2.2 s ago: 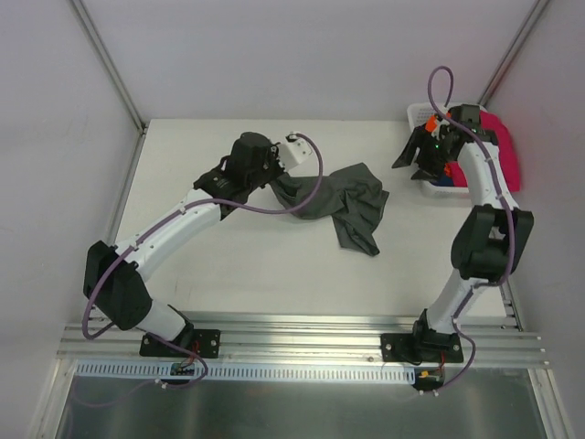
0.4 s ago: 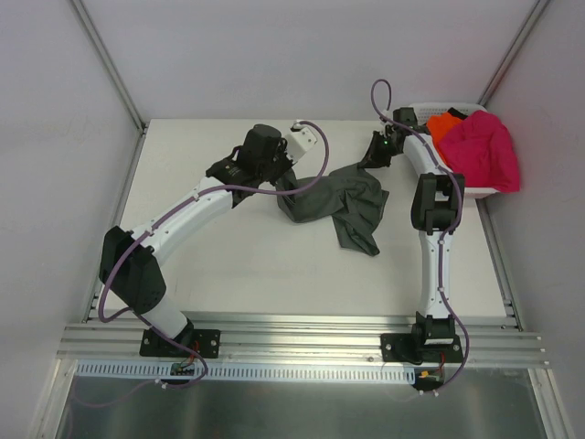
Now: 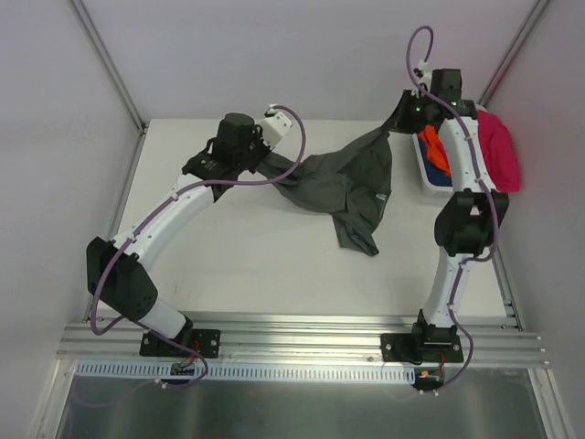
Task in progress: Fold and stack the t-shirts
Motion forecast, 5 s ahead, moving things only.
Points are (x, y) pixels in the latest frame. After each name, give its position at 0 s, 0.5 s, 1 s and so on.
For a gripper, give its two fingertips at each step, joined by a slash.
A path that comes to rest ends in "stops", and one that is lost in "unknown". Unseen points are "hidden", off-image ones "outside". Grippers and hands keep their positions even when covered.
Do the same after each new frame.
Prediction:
dark grey t-shirt: (342, 185) (335, 181) (325, 187) (339, 206) (342, 221) (342, 226) (339, 226) (333, 224) stops
robot's left gripper: (257, 149)/(257, 149) (246, 115)/(247, 115) (222, 109)/(223, 110) (214, 126)/(215, 127) (240, 170)/(241, 170) (266, 197)/(267, 198) (257, 183)/(258, 183) (246, 175)/(264, 179) (244, 158)/(259, 161) (245, 161)/(257, 163) (246, 167)/(256, 169)
robot's right gripper: (382, 128)/(382, 128) (405, 126)/(405, 126) (438, 136)/(438, 136) (454, 139)/(454, 139) (421, 138)/(421, 138) (392, 149)/(392, 149) (378, 151)/(378, 151) stops

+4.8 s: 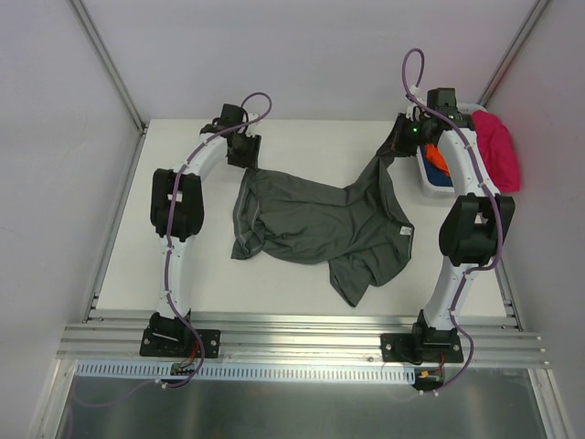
dark grey t-shirt: (332, 223) (332, 223) (332, 223) (331, 222) (327, 213) (326, 197) (332, 202) (327, 220) (330, 214) (337, 187) (337, 195)
robot's left gripper: (246, 167)/(256, 168) (248, 165)/(256, 166) (249, 165)/(256, 166) (252, 167)/(254, 167) (241, 150)/(242, 150) (227, 117)/(228, 117) (192, 146)/(193, 147) (166, 136)/(168, 137) (196, 129)/(197, 130) (188, 132)/(189, 133) (166, 136)/(167, 137)
robot's right gripper: (378, 154)/(378, 154) (378, 154)/(378, 154) (379, 154)/(379, 154) (379, 155)/(379, 155) (387, 147)/(387, 147) (416, 128)/(416, 128) (441, 146)/(441, 146) (475, 168)/(475, 168) (463, 118)/(463, 118) (470, 122)/(470, 122) (493, 151)/(493, 151)

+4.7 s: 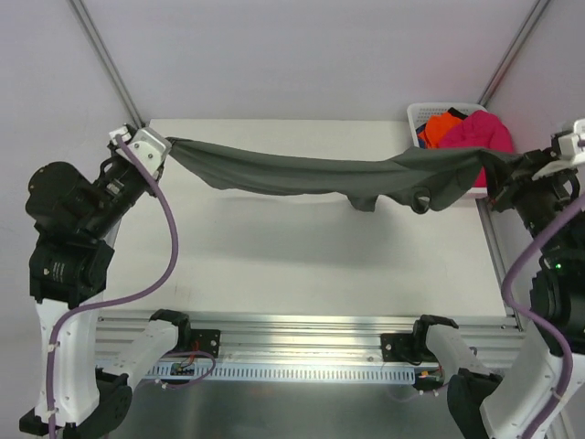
dark grey t-shirt: (340, 174) (334, 214) (329, 207) (327, 189) (326, 188) (329, 222) (320, 236) (314, 227) (308, 218) (308, 222) (308, 227)
robot's left gripper: (172, 136)/(173, 137) (164, 136)/(165, 137) (195, 142)/(196, 143) (178, 114)/(179, 115) (149, 126)/(151, 127) (194, 142)/(194, 142) (216, 157)/(216, 157) (217, 146)/(218, 146) (216, 151)/(216, 151) (211, 155)/(212, 156) (209, 161)/(210, 161)
robot's right gripper: (484, 148)/(484, 148) (496, 139)/(496, 139) (459, 104)/(459, 104) (470, 111)/(470, 111) (487, 138)/(487, 138) (460, 108)/(460, 108) (383, 146)/(383, 146) (372, 147)/(372, 147) (368, 154)/(368, 154) (375, 163)/(375, 163) (377, 172)/(377, 172)

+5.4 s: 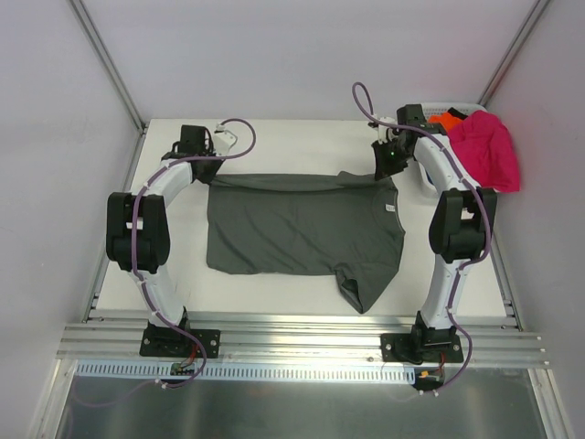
robot's left gripper: (210, 175)/(210, 176) (208, 177)/(213, 180) (200, 171)/(224, 184) (220, 173)/(243, 183) (236, 163)/(258, 171) (244, 175)/(264, 181) (244, 178)/(264, 184) (244, 182)/(264, 187) (244, 183)/(264, 187) (244, 180)/(264, 185) (246, 174)/(266, 178)
robot's right gripper: (377, 178)/(377, 178) (376, 180)/(376, 180) (375, 180)/(375, 180) (373, 181)/(377, 180) (366, 180)/(382, 174) (355, 184)/(367, 181) (336, 179)/(345, 176) (335, 183)/(343, 181) (342, 181)/(344, 181) (346, 182)/(346, 182) (341, 207)/(349, 205)

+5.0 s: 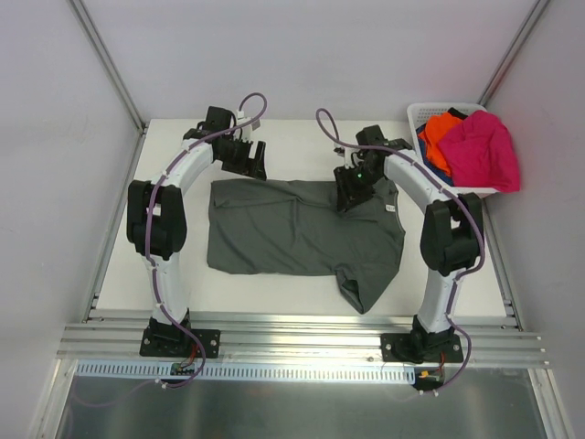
robot's left gripper: (246, 173)/(266, 178) (246, 176)/(266, 180) (244, 184)/(264, 187) (238, 187)/(258, 190) (239, 198)/(259, 200) (237, 198)/(257, 199) (218, 174)/(238, 176) (218, 184)/(231, 184) (216, 193)/(229, 193) (216, 195)/(230, 194) (218, 201)/(231, 200)
robot's right gripper: (338, 210)/(348, 207) (335, 201)/(348, 199) (351, 196)/(361, 195) (364, 190)/(377, 190) (370, 186)/(383, 186) (377, 169)/(395, 170) (380, 167)/(399, 169) (377, 156)/(396, 158) (341, 200)/(353, 202) (345, 200)/(350, 200) (346, 198)/(349, 198)

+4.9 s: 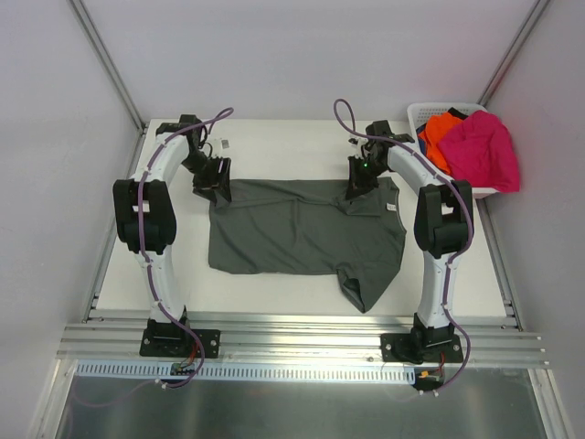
robot's left gripper: (217, 201)/(231, 200) (218, 208)/(231, 206) (216, 208)/(229, 206) (216, 208)/(229, 206) (218, 206)/(229, 205) (209, 203)/(220, 202) (211, 199)/(220, 198) (218, 202)/(222, 201) (219, 200)/(219, 200) (217, 187)/(218, 187) (215, 185)/(216, 185)
robot's right gripper: (347, 198)/(348, 198) (343, 197)/(354, 198) (344, 202)/(351, 203) (347, 200)/(347, 200) (347, 200)/(347, 200) (347, 200)/(347, 200) (347, 200)/(347, 200) (347, 200)/(347, 200) (348, 199)/(348, 199) (352, 198)/(352, 198) (348, 214)/(348, 214)

